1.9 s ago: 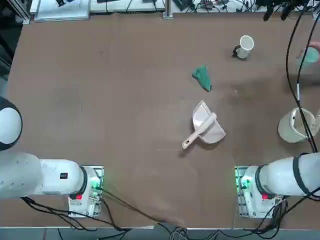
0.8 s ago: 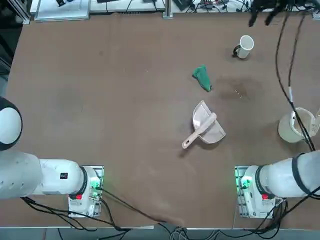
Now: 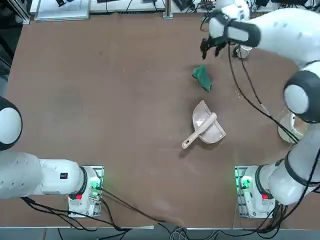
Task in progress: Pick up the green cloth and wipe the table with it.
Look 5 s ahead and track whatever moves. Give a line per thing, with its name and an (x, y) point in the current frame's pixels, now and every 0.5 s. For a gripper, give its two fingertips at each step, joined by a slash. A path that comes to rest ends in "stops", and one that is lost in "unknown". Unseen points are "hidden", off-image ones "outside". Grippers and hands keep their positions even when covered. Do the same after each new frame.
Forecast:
green cloth: (202, 77) (202, 77) (202, 77) (206, 78) (217, 81) (235, 85) (253, 90) (258, 94) (242, 94) (228, 89) (242, 89)
black robot gripper: (204, 58)/(216, 56) (198, 67)/(210, 64) (195, 75)/(205, 72) (201, 74)/(205, 72) (212, 76)/(215, 75) (231, 82)/(233, 81) (249, 87)/(251, 87) (251, 93)/(254, 93) (234, 91)/(237, 91) (222, 83)/(224, 83) (238, 84)/(241, 84)

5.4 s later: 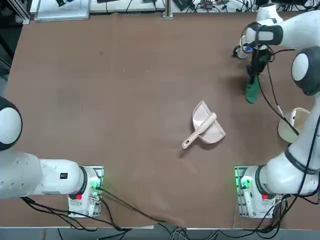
green cloth: (252, 89) (257, 89) (230, 88) (240, 88) (249, 88) (234, 84) (216, 76) (205, 75) (202, 80) stops
black robot gripper: (250, 84)/(253, 84) (251, 84)/(254, 84) (224, 82)/(226, 82) (236, 82)/(239, 82) (249, 83)/(251, 83) (229, 79)/(231, 79) (213, 70)/(215, 70) (202, 70)/(204, 70) (198, 75)/(201, 75) (203, 65)/(214, 65) (219, 40)/(234, 42)

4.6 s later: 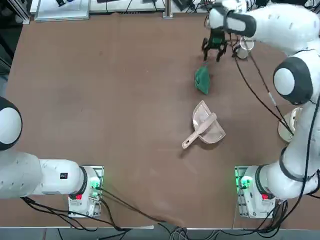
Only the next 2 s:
black robot gripper: (205, 61)/(218, 61) (224, 34)/(239, 35) (240, 30)/(256, 31) (255, 27)/(272, 26) (263, 26)/(281, 24)

